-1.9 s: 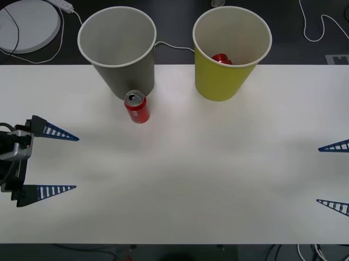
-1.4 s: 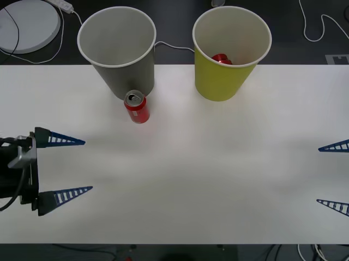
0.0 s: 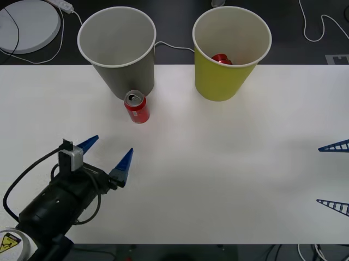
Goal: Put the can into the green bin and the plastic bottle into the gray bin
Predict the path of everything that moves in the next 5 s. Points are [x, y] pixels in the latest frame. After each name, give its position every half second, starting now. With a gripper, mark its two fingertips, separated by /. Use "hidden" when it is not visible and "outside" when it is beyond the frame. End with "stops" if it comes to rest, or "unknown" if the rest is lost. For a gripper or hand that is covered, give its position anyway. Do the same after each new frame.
red soda can: [137, 107] [137, 107] [137, 107] [137, 107] [137, 107] [137, 107] [137, 107] [137, 107] [139, 107] [141, 107] [138, 115]
robot's left gripper: [132, 150]/[100, 138] [138, 149]/[102, 140] [145, 148]/[110, 139] [151, 135]/[118, 127] [155, 124]/[124, 116] [157, 115]/[126, 109] [159, 109]/[129, 102] [159, 106]/[129, 100] [150, 104]/[140, 102] [149, 105]/[142, 103] [149, 117]/[142, 114]

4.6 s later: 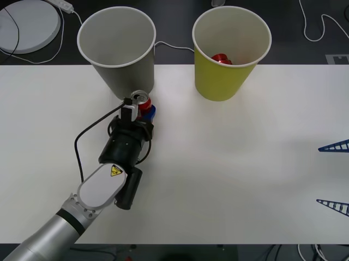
red soda can: [142, 107] [137, 117] [130, 123] [121, 123] [112, 123] [111, 98] [126, 42] [155, 9] [199, 0] [235, 1] [243, 5]
robot's left gripper: [149, 106]/[142, 105] [148, 119]/[142, 116] [140, 125]/[134, 121] [118, 140]/[115, 133] [112, 145]/[109, 137] [122, 106]/[118, 98] [137, 45]/[132, 37] outside outside outside [251, 12]/[244, 4]

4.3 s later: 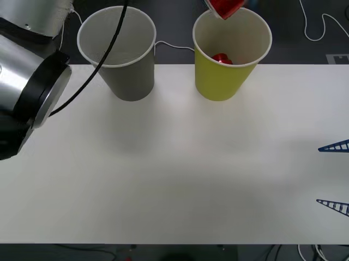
red soda can: [233, 0] [240, 4] [248, 7] [255, 11] [249, 15] [242, 29] [235, 45] [234, 49] stops
robot's left gripper: outside [254, 7]/outside [252, 24]/[246, 16] [268, 10]/[260, 3] [259, 15]/[252, 9] [261, 25]/[242, 9] [265, 24]/outside [237, 4]/outside outside [149, 13]/outside [131, 40]/outside

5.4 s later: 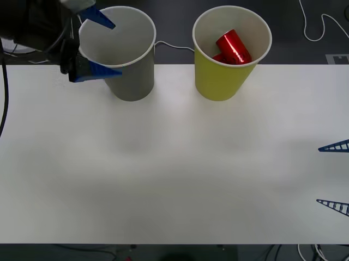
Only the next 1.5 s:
robot's left gripper: [117, 78]/[113, 33] [101, 128]/[104, 82] [93, 173]/[103, 126] [91, 180]/[98, 133]

